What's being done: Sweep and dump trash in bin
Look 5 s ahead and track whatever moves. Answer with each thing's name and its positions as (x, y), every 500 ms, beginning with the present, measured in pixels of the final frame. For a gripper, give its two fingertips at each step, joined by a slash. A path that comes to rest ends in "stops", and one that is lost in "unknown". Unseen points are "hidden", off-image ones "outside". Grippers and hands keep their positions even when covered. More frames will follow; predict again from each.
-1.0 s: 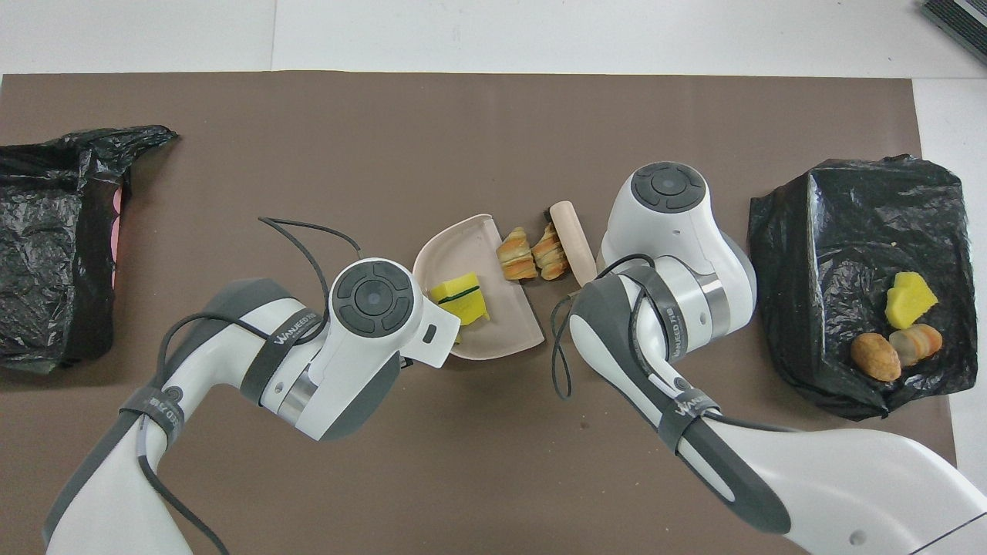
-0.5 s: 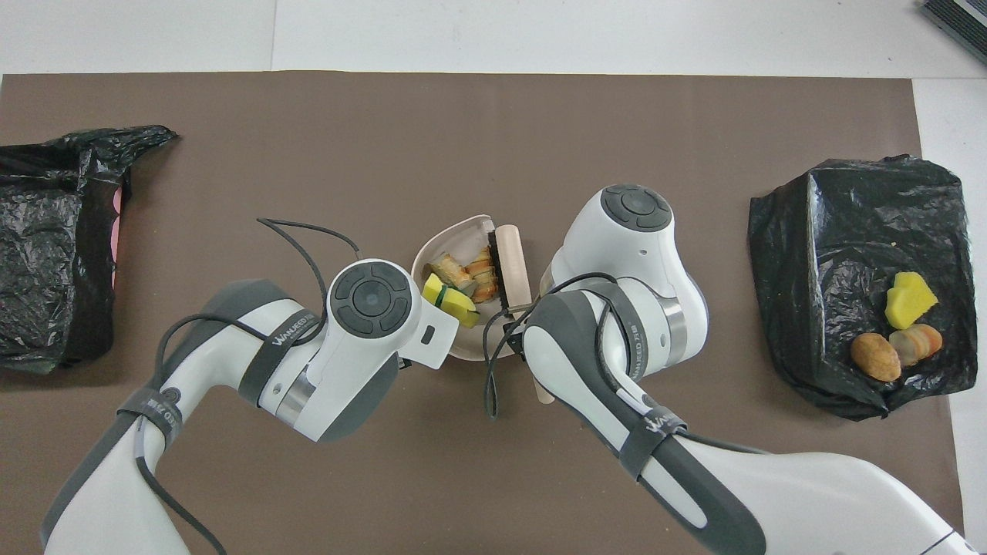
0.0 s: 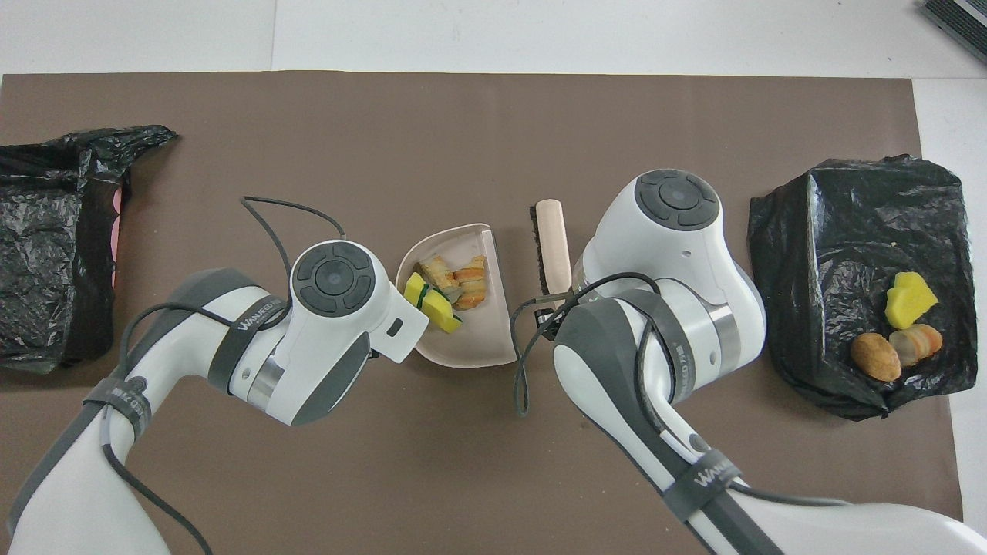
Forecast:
beige dustpan: (446, 299) (372, 268) (210, 215) (51, 206) hidden hidden hidden hidden (132, 171) (309, 169) (426, 198)
beige hand brush: (561, 301) (559, 350) (532, 428) (519, 447) (505, 454) stops
striped croissant: (472, 281) (400, 249) (240, 197) (64, 188) hidden hidden hidden (62, 202) (62, 202) hidden (62, 202)
golden pastry piece: (440, 274) (366, 243) (205, 196) hidden hidden hidden hidden (31, 247) stops
yellow-green sponge: (440, 310) (365, 278) (207, 234) hidden hidden hidden hidden hidden hidden hidden hidden
yellow-green sponge: (416, 291) (335, 259) (167, 210) hidden hidden hidden hidden (9, 288) stops
robot's left gripper: (369, 324)/(365, 305) (293, 290)/(291, 270) (102, 259)/(96, 237) outside outside outside outside outside (29, 206)/(22, 183) (277, 232)/(260, 220) (415, 259)/(395, 255)
robot's right gripper: (580, 337)/(564, 339) (566, 404)/(547, 403) (545, 474)/(528, 475) (527, 495)/(510, 495) (513, 497)/(496, 497) (530, 476)/(478, 476) (604, 362)/(543, 358) (688, 293)/(622, 290) (790, 275)/(711, 267) (898, 275)/(808, 262) outside/(933, 272)

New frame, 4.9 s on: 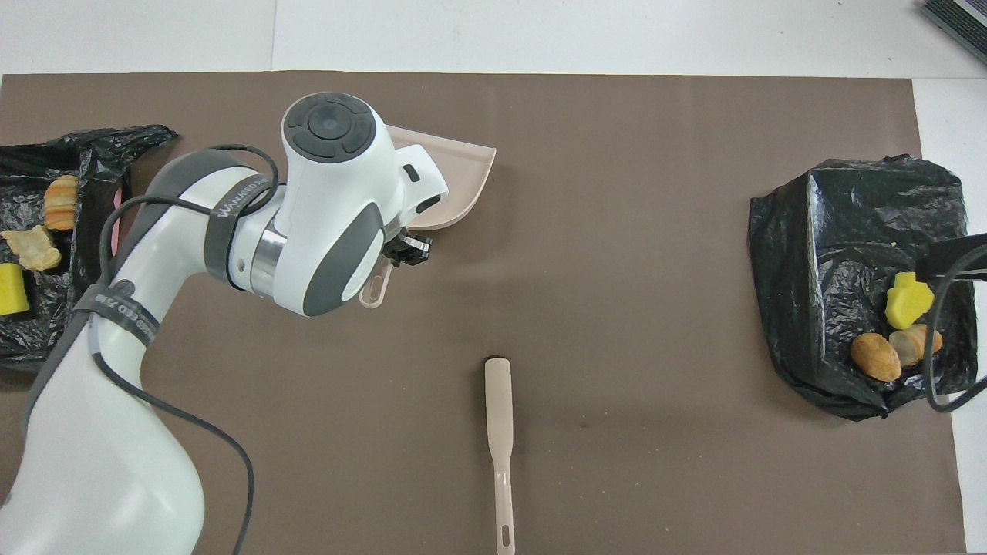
beige dustpan: (416, 197) (462, 200) (484, 206) stops
robot's left gripper: (397, 259)/(377, 254) (471, 253)/(451, 252) (498, 255)/(479, 256) (499, 257)/(478, 257) (502, 242)/(452, 241) (389, 228)/(321, 223) (224, 263)/(142, 245) (129, 291)/(37, 272) (113, 265)/(23, 251) (109, 283)/(17, 267) (109, 288)/(18, 272)
robot's right gripper: outside/(925, 270) outside/(914, 283) outside/(911, 274) (982, 287)/(893, 274) (982, 287)/(893, 274) (980, 287)/(891, 274) (974, 286)/(886, 275) stops

